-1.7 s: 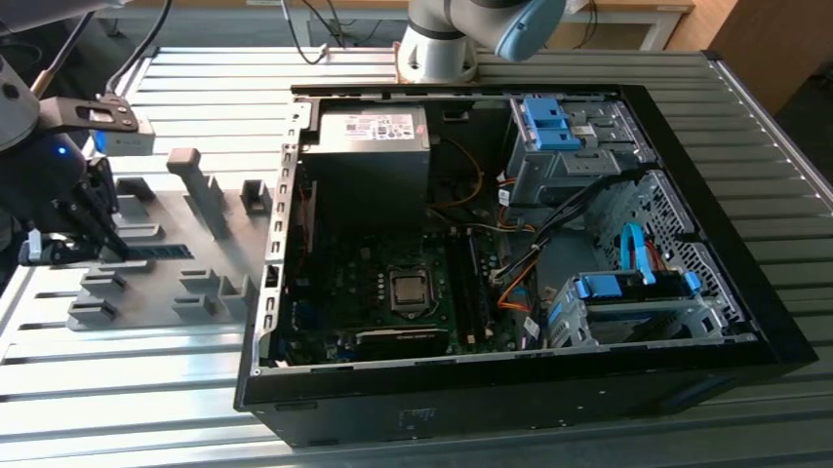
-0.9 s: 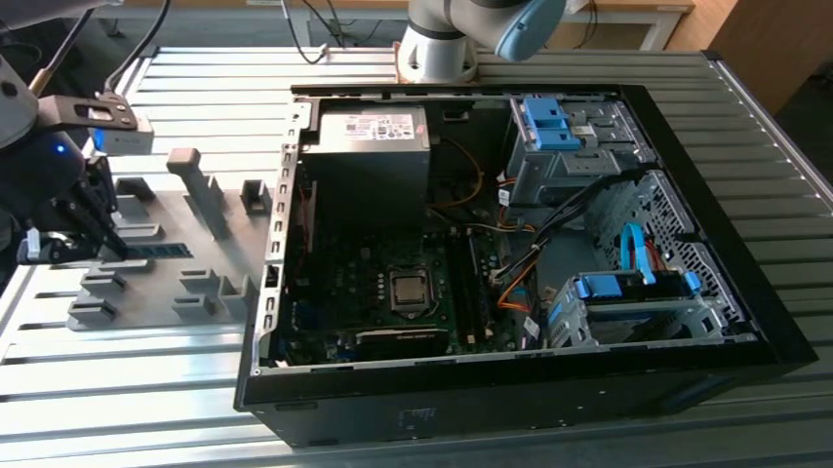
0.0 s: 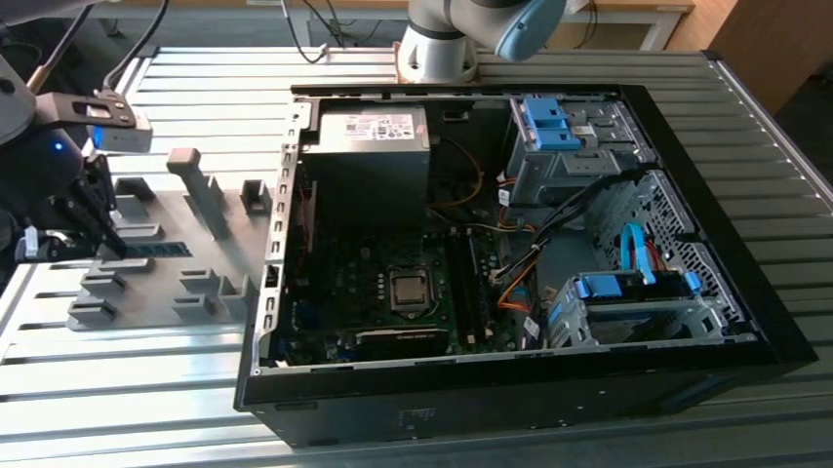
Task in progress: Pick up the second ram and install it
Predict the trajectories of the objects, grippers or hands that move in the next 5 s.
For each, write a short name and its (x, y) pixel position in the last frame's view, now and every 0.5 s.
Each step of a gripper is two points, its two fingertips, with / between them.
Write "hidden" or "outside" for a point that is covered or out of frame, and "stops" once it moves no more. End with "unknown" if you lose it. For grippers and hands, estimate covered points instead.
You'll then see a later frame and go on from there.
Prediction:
RAM memory stick: (122, 251) (122, 249) (121, 248) (120, 246) (118, 245) (117, 244) (115, 243) (114, 241) stops
gripper: (118, 253)/(117, 256) (117, 252)/(116, 255) (116, 251)/(115, 254) (115, 250)/(114, 253) (114, 248)/(112, 251) (113, 248)/(112, 251) (111, 246)/(110, 249) (109, 244)/(108, 247) (108, 242)/(106, 245) stops

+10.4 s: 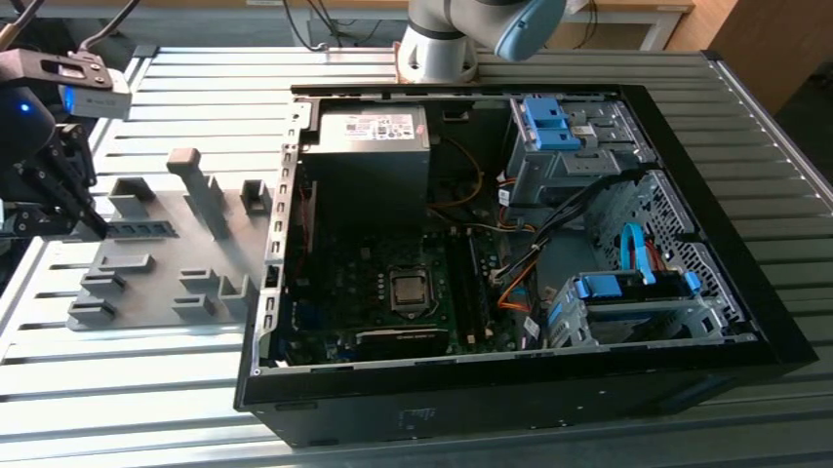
RAM memory stick: (103, 230) (102, 229) (101, 228) (100, 227) (98, 225) (97, 224) (95, 222) (93, 220) stops
gripper: (99, 233)/(98, 236) (98, 233)/(97, 236) (97, 231)/(96, 235) (96, 230)/(95, 233) (95, 229)/(93, 232) (93, 227)/(92, 230) (91, 225)/(90, 228) (89, 223)/(88, 226) stops

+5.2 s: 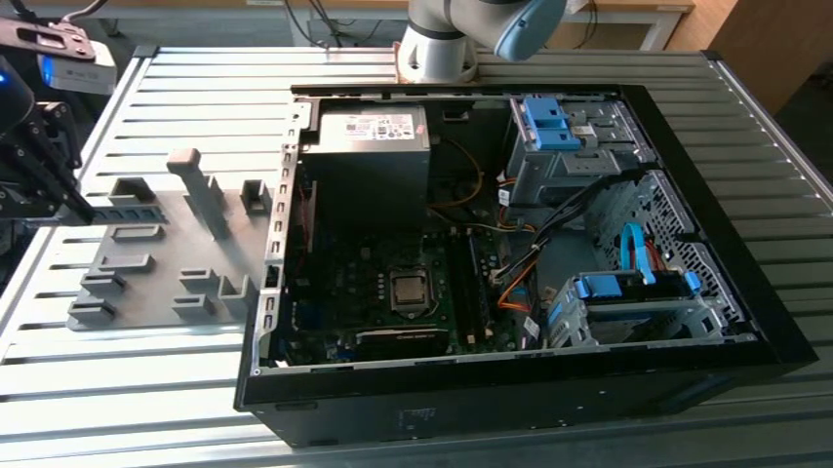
RAM memory stick: (88, 214) (87, 213) (85, 210) (83, 208) (81, 206) (79, 204) (77, 202) (74, 200) (71, 197) (69, 195) (65, 192)
gripper: (86, 219)/(84, 222) (84, 217)/(83, 220) (82, 215)/(80, 218) (80, 213)/(78, 216) (78, 211)/(76, 214) (75, 208)/(73, 211) (73, 206)/(71, 209) (71, 204)/(69, 207) (69, 201)/(67, 205) (67, 199)/(65, 202) (64, 196)/(62, 200)

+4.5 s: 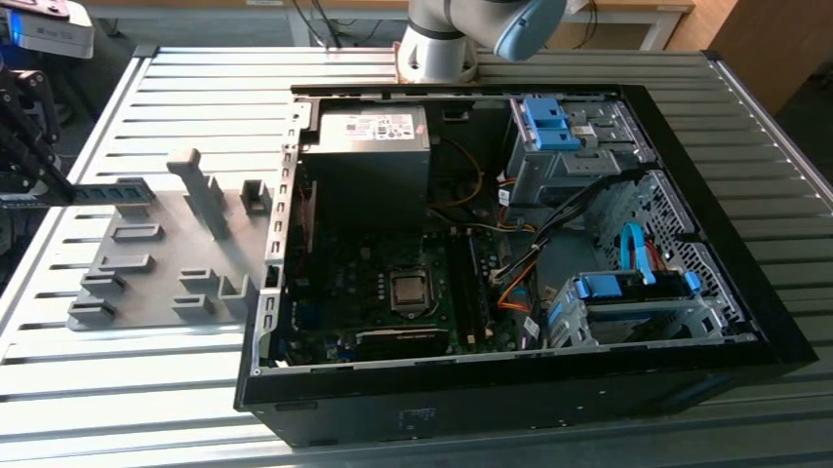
RAM memory stick: (69, 195) (65, 192) (62, 188) (58, 185) (54, 181) (49, 176) (45, 171) (39, 163) (30, 154) (20, 141) (21, 137)
gripper: (67, 199)/(65, 202) (64, 196)/(62, 200) (61, 194)/(59, 197) (58, 190)/(56, 193) (54, 186)/(52, 189) (50, 182)/(48, 185) (45, 177)/(44, 181) (39, 171)/(37, 174) (29, 160)/(27, 163) (17, 148)/(15, 151) (13, 144)/(11, 147)

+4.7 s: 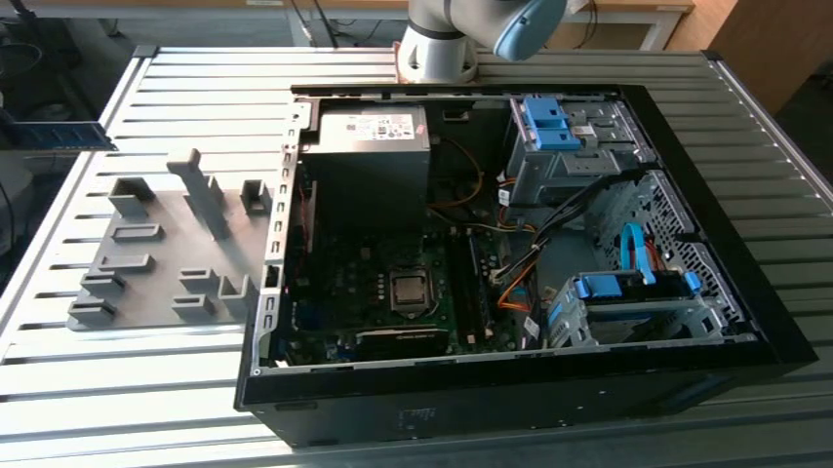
RAM memory stick: (16, 137) (25, 137) (35, 137) (47, 137) (70, 137) (85, 137) (100, 137) (126, 137) (151, 137) (177, 137) (193, 137)
gripper: (14, 144)/(11, 147) (13, 143)/(11, 147) (26, 144)/(24, 147) (45, 143)/(43, 147) (68, 143)/(66, 147) (86, 143)/(84, 147) (97, 144)/(95, 147) (121, 144)/(119, 147) (150, 144)/(149, 147) (177, 144)/(176, 147) (188, 144)/(187, 147)

